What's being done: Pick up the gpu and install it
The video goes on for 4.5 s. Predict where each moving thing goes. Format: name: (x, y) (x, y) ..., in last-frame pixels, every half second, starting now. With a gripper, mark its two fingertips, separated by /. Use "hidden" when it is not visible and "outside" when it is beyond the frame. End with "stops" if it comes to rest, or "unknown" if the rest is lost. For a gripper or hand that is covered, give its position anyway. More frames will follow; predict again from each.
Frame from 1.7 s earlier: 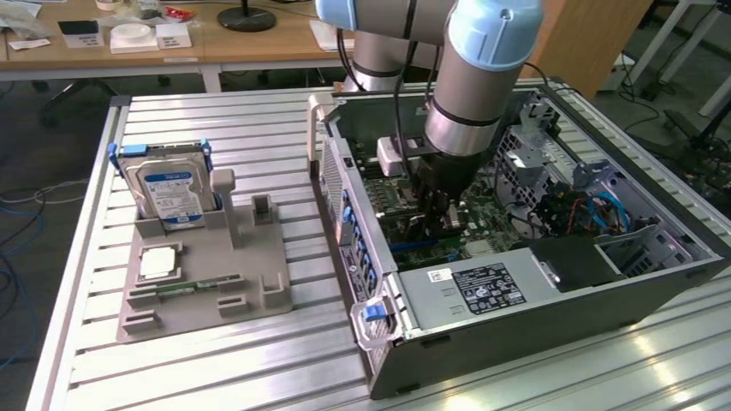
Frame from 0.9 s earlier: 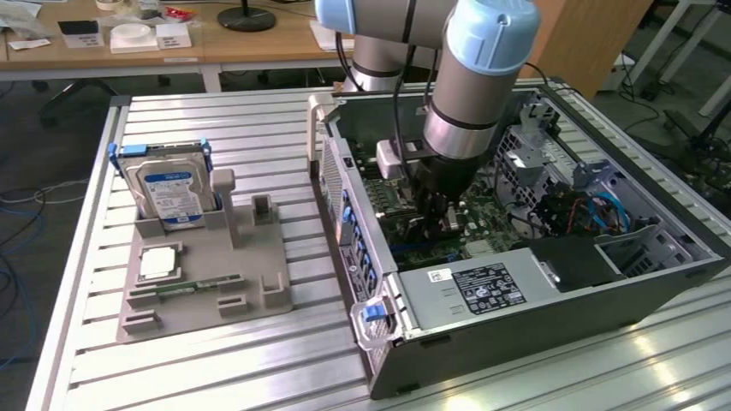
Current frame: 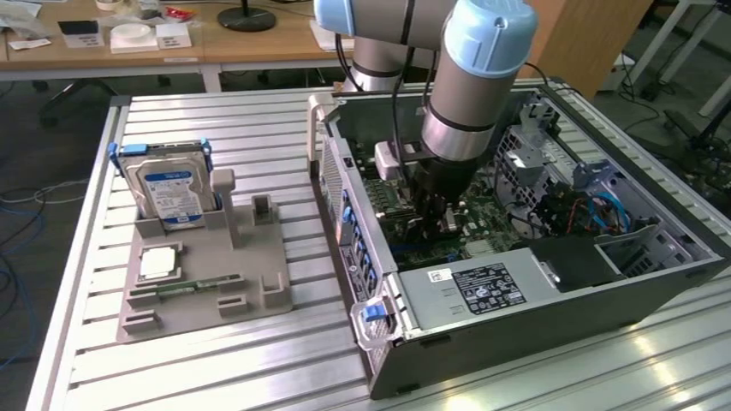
gripper: (418, 232)/(422, 242) (418, 232)/(421, 242) (416, 235)/(420, 245) (416, 235)/(419, 245) (415, 235)/(419, 245) (416, 230)/(421, 244) (419, 221)/(425, 234) (422, 210)/(428, 224) (424, 206)/(430, 219) (426, 211)/(428, 214)

